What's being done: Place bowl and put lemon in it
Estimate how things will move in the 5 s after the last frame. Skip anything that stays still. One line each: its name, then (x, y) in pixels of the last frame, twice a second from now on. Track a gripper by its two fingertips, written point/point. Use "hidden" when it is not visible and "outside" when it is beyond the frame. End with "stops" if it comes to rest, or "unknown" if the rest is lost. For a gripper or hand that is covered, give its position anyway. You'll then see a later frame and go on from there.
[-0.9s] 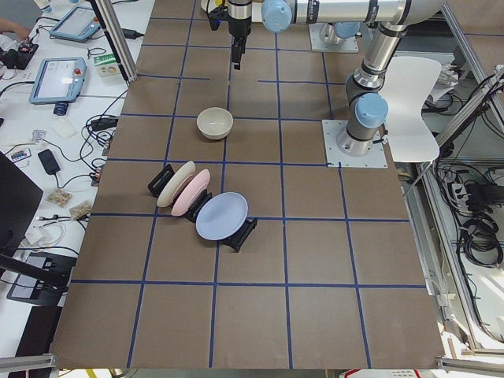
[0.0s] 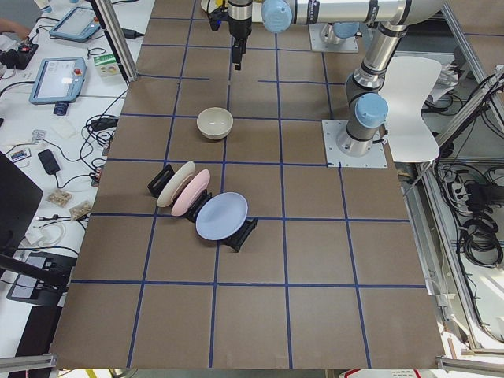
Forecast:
cream bowl: (214, 124) (214, 124) (214, 124) (214, 124) (214, 124) (214, 124) (214, 124) (210, 109) (213, 86) (224, 75) (229, 71)
left gripper: (237, 70)/(237, 65) (233, 77)/(233, 72) (229, 86)/(229, 80) (221, 107)/(221, 101) (212, 129)/(212, 122) (207, 141)/(207, 135) (207, 140)/(208, 136) (205, 126)/(207, 123) (213, 101)/(214, 98) (224, 89)/(225, 86) (226, 83)/(227, 80)

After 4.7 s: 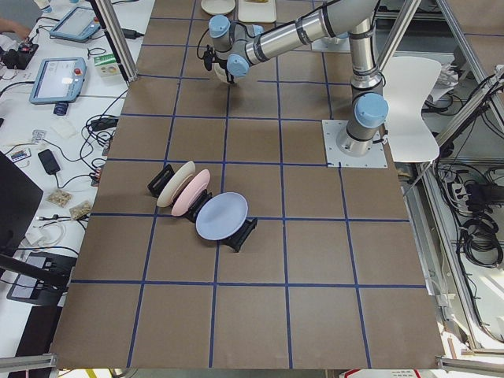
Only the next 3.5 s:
yellow lemon: hidden hidden hidden hidden (227, 53) (229, 66) (230, 75) (230, 75)
left gripper: (229, 83)/(230, 80) (224, 83)/(225, 79) (219, 82)/(220, 77) (219, 79)/(220, 74) (229, 73)/(228, 67) (233, 73)/(232, 67) stops
right gripper: outside outside outside outside (227, 58)/(227, 50) (229, 71)/(229, 62) (230, 73)/(230, 64) (229, 52)/(229, 44)

